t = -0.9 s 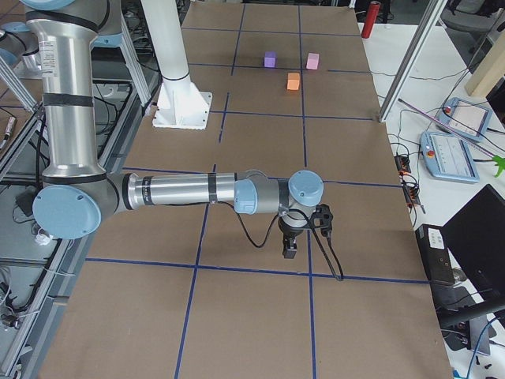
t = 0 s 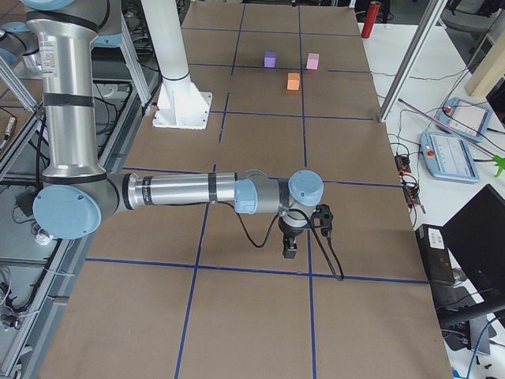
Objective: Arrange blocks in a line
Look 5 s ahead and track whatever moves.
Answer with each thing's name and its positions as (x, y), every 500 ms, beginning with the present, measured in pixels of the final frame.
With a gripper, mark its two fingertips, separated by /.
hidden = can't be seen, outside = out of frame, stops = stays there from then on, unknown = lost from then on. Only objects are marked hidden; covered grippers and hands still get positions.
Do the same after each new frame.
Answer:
orange block: (294, 81) (294, 81) (294, 81) (294, 81) (294, 78) (296, 63) stops
right gripper: outside outside (298, 73)/(298, 68) (295, 80)/(295, 75) (292, 82)/(292, 76) (293, 67)/(294, 61) (293, 63)/(294, 58) (293, 62)/(294, 56) (296, 54)/(296, 49) (299, 43)/(299, 39) outside

